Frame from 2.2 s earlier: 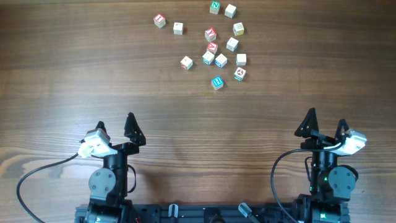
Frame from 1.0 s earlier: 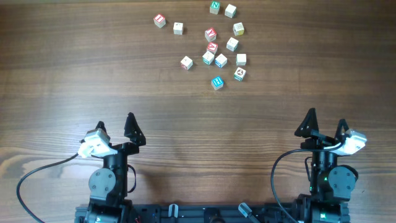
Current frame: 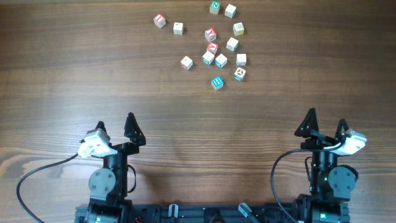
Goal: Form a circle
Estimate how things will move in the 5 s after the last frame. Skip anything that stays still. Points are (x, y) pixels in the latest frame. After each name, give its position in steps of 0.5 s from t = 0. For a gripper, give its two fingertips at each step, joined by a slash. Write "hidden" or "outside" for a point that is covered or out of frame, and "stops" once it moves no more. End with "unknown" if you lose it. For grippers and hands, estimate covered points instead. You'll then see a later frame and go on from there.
robot's left gripper: (102, 122)/(130, 114) (102, 121)/(131, 114) (114, 120)/(143, 118) (115, 108)/(145, 105) (134, 88)/(163, 84) (134, 67)/(164, 64) (164, 37)/(196, 38) (181, 33)/(210, 34) (190, 31)/(217, 32) (201, 26)/(225, 29) (204, 26)/(228, 25)

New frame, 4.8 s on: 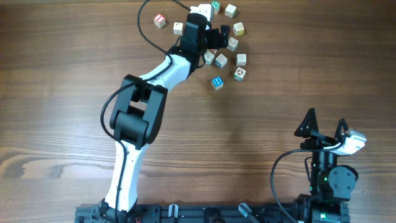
robot's left gripper: (206, 27)/(229, 29) (201, 31)/(224, 28) (203, 39)/(218, 37) (203, 31)/(222, 30) (198, 30)/(222, 24) (201, 31)/(212, 29) (186, 35)/(211, 34) (187, 32)/(213, 28) (190, 32)/(211, 31) (193, 37)/(208, 37) (195, 37)/(203, 37)

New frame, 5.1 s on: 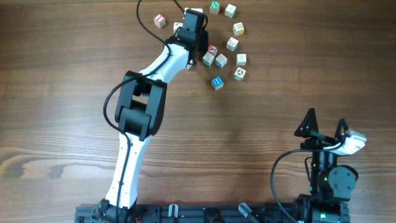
robot's left gripper: (194, 37)/(202, 37) (187, 19)/(197, 20) (184, 71)/(192, 71) (198, 105)/(205, 104) (208, 95)/(215, 94) (191, 100)/(215, 98) (167, 76)/(198, 70) (144, 75)/(175, 62) (119, 87)/(145, 65) (113, 95)/(139, 73) (113, 95)/(139, 74)
robot's right gripper: (312, 109)/(341, 119) (312, 109)/(341, 119) (312, 109)/(341, 119) (312, 109)/(341, 119) (312, 109)/(341, 119) (312, 109)/(341, 119) (311, 109)/(334, 119) (288, 101)/(303, 101) (225, 80)/(251, 82) (206, 85)/(229, 80) (213, 85)/(227, 81)

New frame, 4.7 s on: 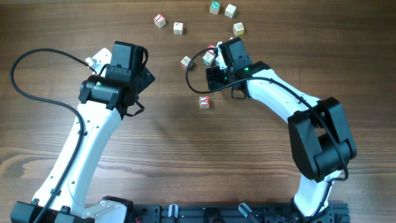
robot's right gripper: (208, 78)/(228, 73) (216, 84)/(222, 82) (206, 84)/(213, 82) (209, 81)/(216, 79) (209, 84)/(217, 83) (201, 86)/(228, 83) (209, 114)/(210, 114) (207, 116)/(207, 116) (203, 108)/(204, 109) (197, 100)/(198, 100) (194, 97)/(194, 97)

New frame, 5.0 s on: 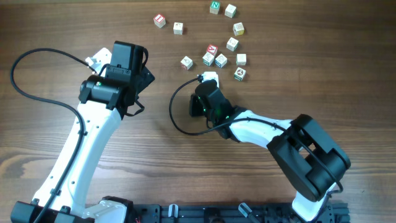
red Y letter block: hidden hidden (201, 94) (199, 92) (197, 89) (197, 89) (197, 89) (197, 88) (196, 86) stops
robot's right gripper: (194, 97)/(194, 97) (212, 100)/(212, 100) (213, 102)/(213, 102) (206, 100)/(206, 100) (202, 92)/(202, 92) (201, 93)/(201, 93) (205, 94)/(205, 94) (198, 97)/(198, 98) (193, 91)/(194, 91) (193, 86)/(194, 86) (204, 76)/(204, 76)

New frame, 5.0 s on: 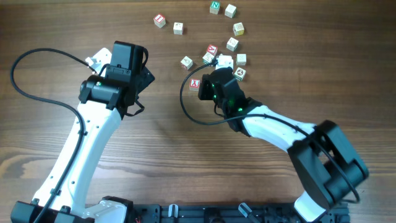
robot's right gripper: (204, 76)/(204, 76) (203, 82)/(204, 82) (201, 81)/(202, 81) (199, 81)/(200, 81) (198, 80)/(198, 80) (206, 79)/(206, 79) (203, 82)/(203, 82) (201, 81)/(201, 81) (199, 79)/(200, 79) (220, 67)/(220, 67) (219, 74)/(219, 74)

